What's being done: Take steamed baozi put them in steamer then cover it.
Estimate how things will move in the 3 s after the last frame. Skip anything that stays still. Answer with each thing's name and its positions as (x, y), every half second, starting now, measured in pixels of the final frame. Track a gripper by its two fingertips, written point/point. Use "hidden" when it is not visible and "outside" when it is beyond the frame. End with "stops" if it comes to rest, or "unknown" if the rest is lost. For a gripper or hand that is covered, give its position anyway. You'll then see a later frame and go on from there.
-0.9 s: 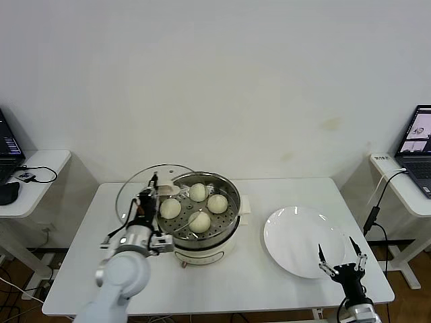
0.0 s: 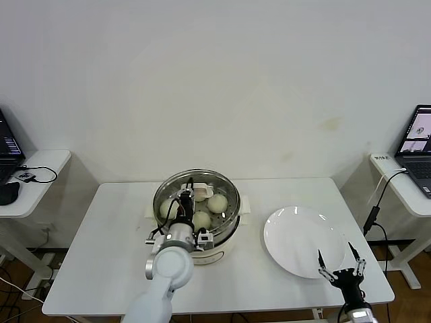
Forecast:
robot's left gripper: (193, 177)/(193, 179) (195, 181)/(195, 182) (197, 179)/(198, 185) (181, 180)/(188, 198) (136, 214)/(165, 229) (103, 252)/(137, 253) (95, 264)/(128, 261)
robot's right gripper: (351, 244)/(321, 250) (349, 245)/(320, 252) (347, 246)/(319, 253) (347, 248)/(318, 255) (341, 250)/(313, 257) (325, 260)/(297, 269) (311, 261)/(284, 268)

